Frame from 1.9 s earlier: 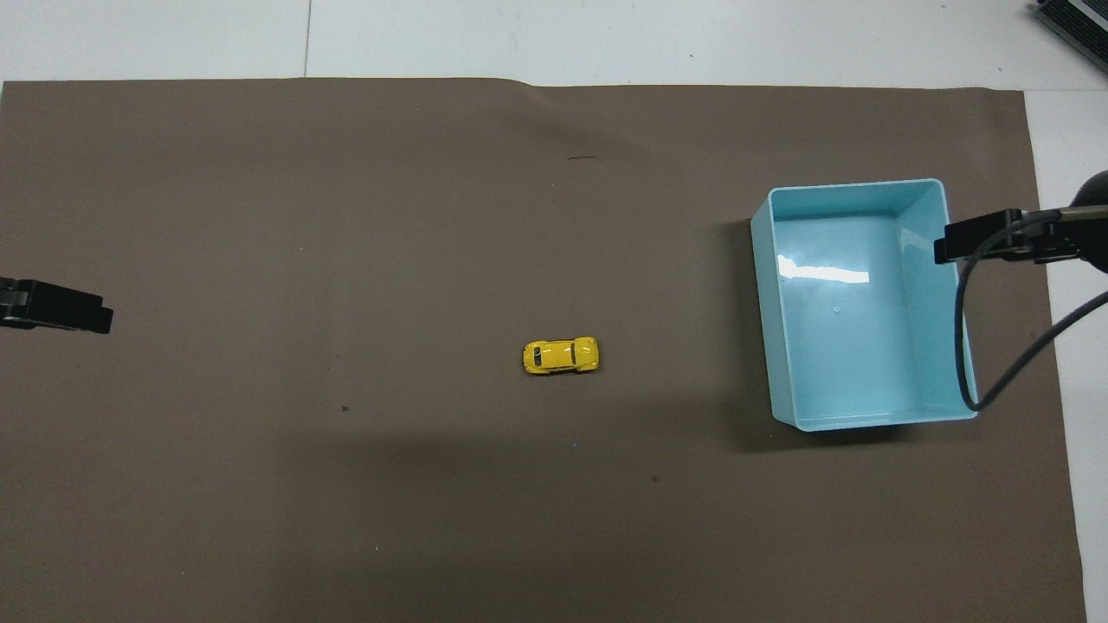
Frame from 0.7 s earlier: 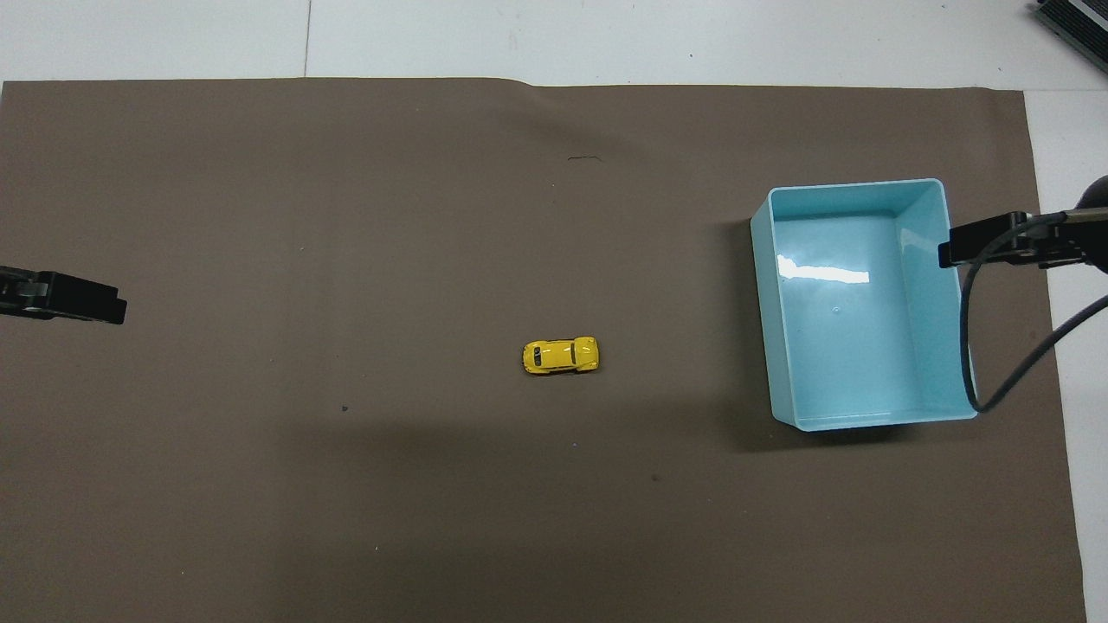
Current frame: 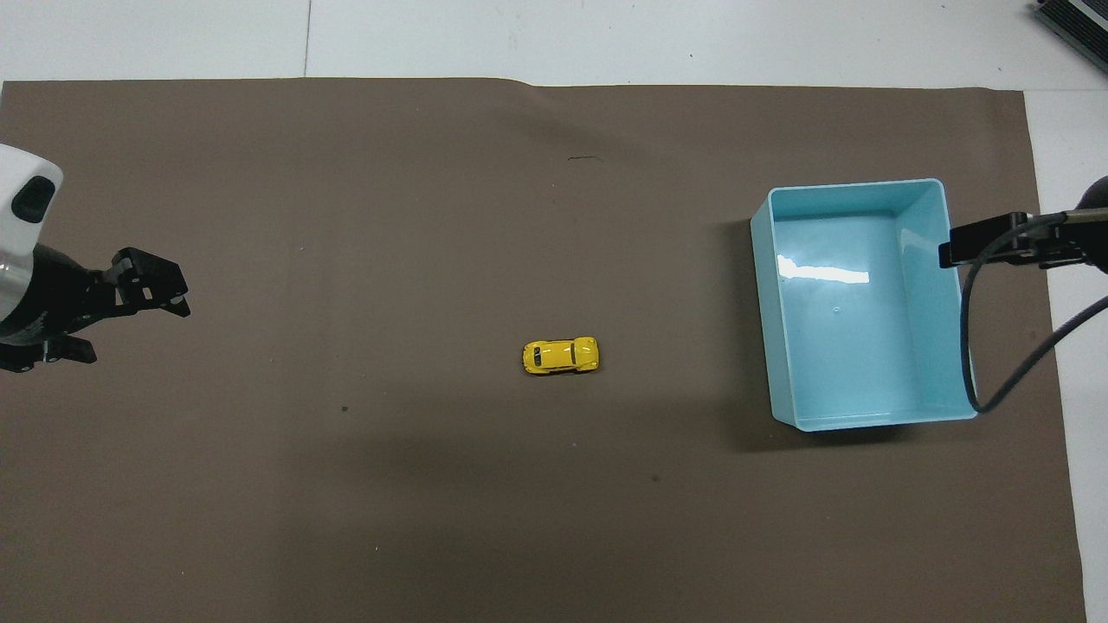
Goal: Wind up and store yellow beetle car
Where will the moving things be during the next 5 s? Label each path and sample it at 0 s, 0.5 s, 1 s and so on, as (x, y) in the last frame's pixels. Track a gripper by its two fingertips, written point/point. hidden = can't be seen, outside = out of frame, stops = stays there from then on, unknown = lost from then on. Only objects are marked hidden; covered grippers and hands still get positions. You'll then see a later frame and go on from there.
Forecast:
yellow beetle toy car: (561, 356) (561, 356) (561, 356) (561, 356) (561, 356) (561, 356) (561, 356) (561, 356) (561, 356) (554, 353) (515, 349)
robot's left gripper: (178, 305)/(89, 350) (210, 277)/(157, 355) (290, 269)/(268, 354) (386, 273)/(382, 351) (471, 280)/(476, 347) (539, 311)/(549, 372) (550, 313)/(562, 373) (551, 315)/(562, 372) (556, 333)/(561, 359) (548, 333)/(553, 359) (507, 330)/(510, 356)

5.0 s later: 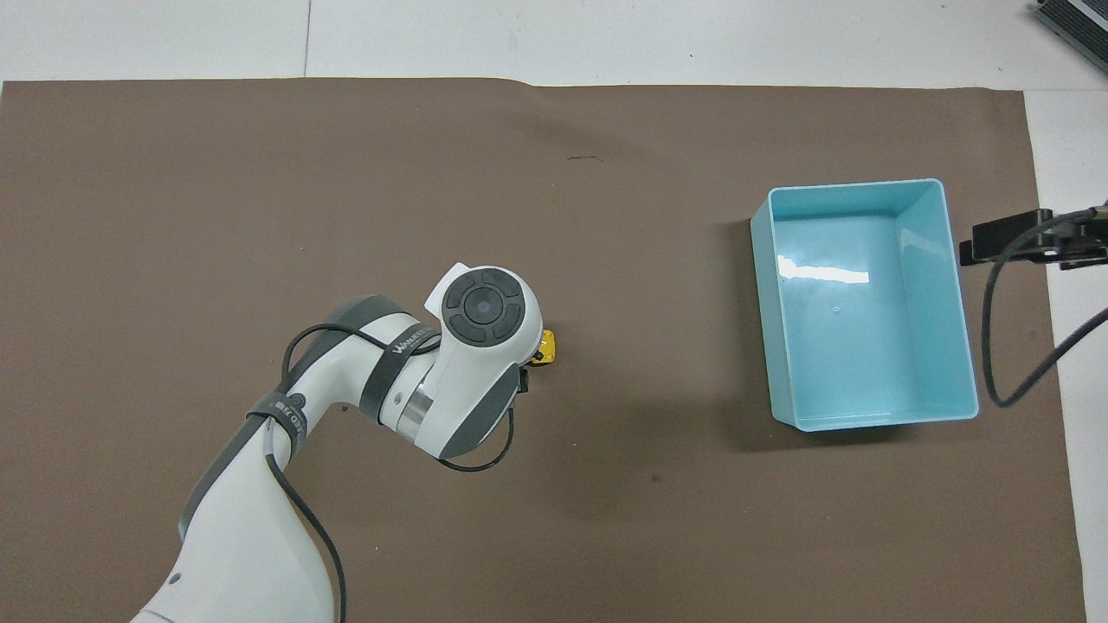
yellow beetle toy car: (518, 350) (486, 346) (553, 343) (627, 340) (719, 334) stops
robot's left gripper: (510, 331)/(513, 357) (474, 327)/(478, 353) (463, 298)/(470, 356) (464, 285)/(471, 350) (447, 244)/(446, 313) (377, 202)/(354, 275) (336, 198)/(286, 260) (276, 231)/(198, 259) (199, 261)/(114, 262) (130, 288)/(30, 278) (125, 296)/(21, 283)
robot's right gripper: (1062, 257)/(969, 254) (1063, 257)/(969, 254) (1064, 257)/(970, 254) (1064, 257)/(970, 254) (1060, 257)/(966, 254) (1058, 257)/(965, 254) (1064, 259)/(970, 256) (1047, 256)/(954, 261) (1015, 260)/(925, 282) (992, 263)/(920, 320) (964, 254)/(923, 340)

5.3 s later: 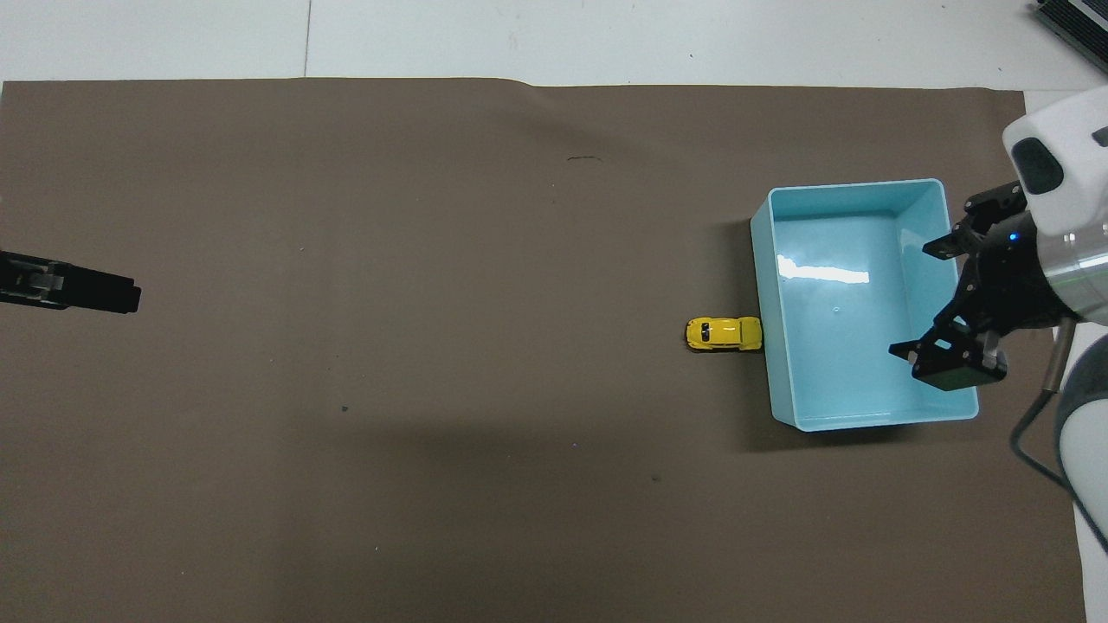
robot's right gripper: (930, 256)/(901, 348) (885, 252)/(887, 353) (861, 254)/(882, 353) (843, 271)/(866, 366) (807, 268)/(829, 356) (794, 270)/(814, 353) (776, 267)/(792, 343) (764, 269)/(780, 342) (756, 277)/(770, 347) (748, 280)/(761, 347) (731, 285)/(744, 349)

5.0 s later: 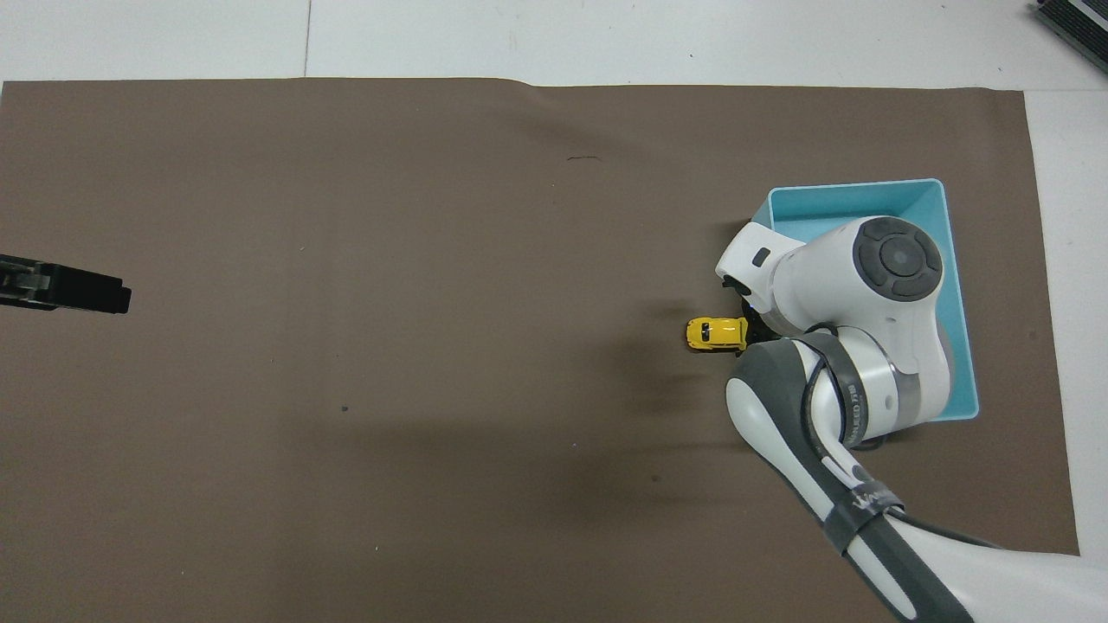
yellow beetle toy car: (724, 334) (724, 334) (724, 334) (724, 334) (724, 334) (722, 333) (710, 317) (700, 305) (750, 304) (818, 301) (870, 303)
robot's right gripper: (731, 286)/(742, 348) (728, 290)/(739, 351) (720, 290)/(731, 350) (709, 299)/(721, 357) (709, 306)/(719, 358) (708, 316)/(714, 347) (694, 296)/(699, 327) (686, 285)/(690, 318) (725, 285)/(730, 320) (804, 282)/(811, 317) (870, 283)/(878, 317)

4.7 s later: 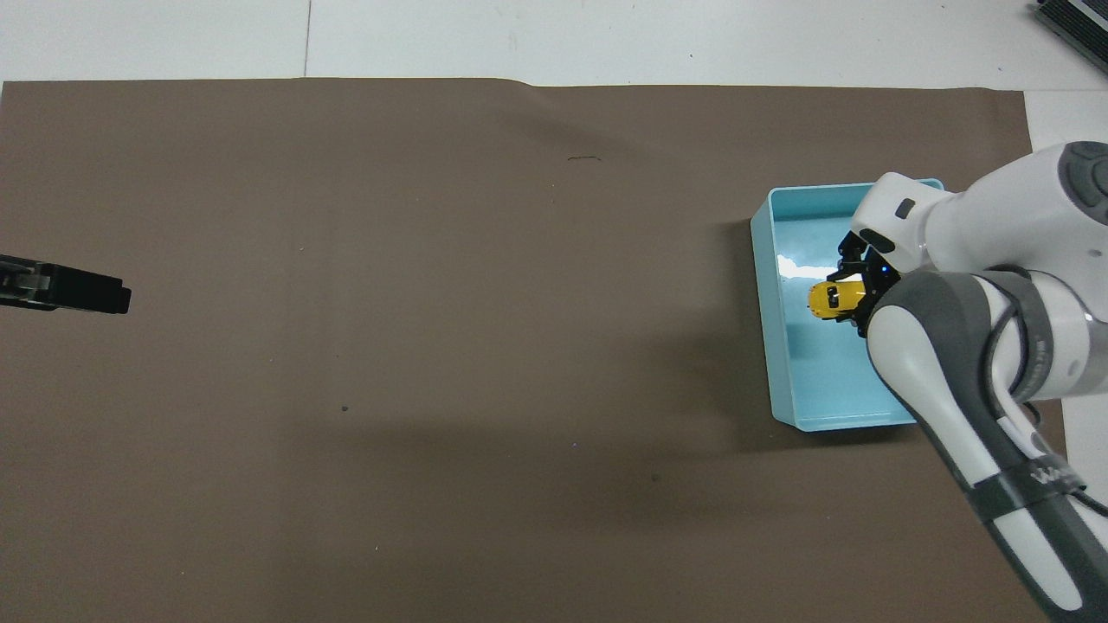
yellow beetle toy car: (850, 299) (884, 307) (874, 313) (858, 319) (846, 324) stops
robot's right gripper: (837, 279)/(845, 314) (870, 287)/(878, 321) (859, 294)/(867, 327) (842, 302)/(849, 334) (831, 307)/(838, 338) (828, 310)/(835, 340) (825, 308)/(834, 348) (829, 291)/(842, 350) (848, 270)/(863, 332) (866, 255)/(881, 320) (893, 233)/(908, 304)

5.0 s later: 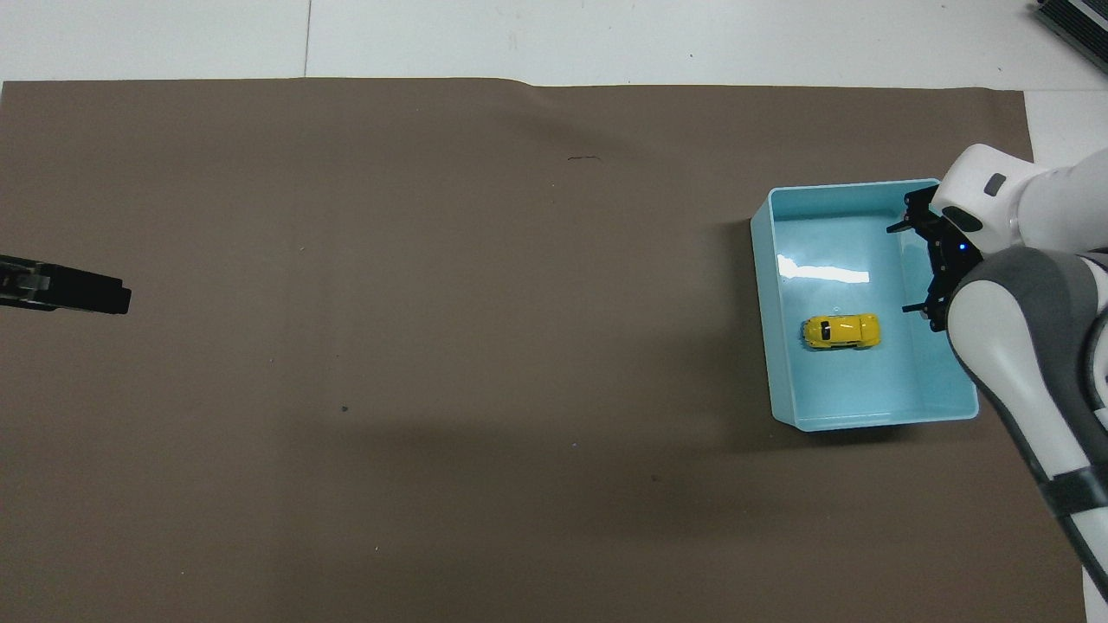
robot's right gripper: (895, 232)/(909, 304) (912, 218)/(925, 294) (913, 205)/(925, 285) (929, 198)/(939, 282) (981, 195)/(971, 283) (1009, 220)/(966, 299) (1031, 256)/(958, 308) (1046, 279)/(959, 309) (1054, 298)/(959, 303) (1065, 297)/(968, 301) (1069, 296)/(972, 300)

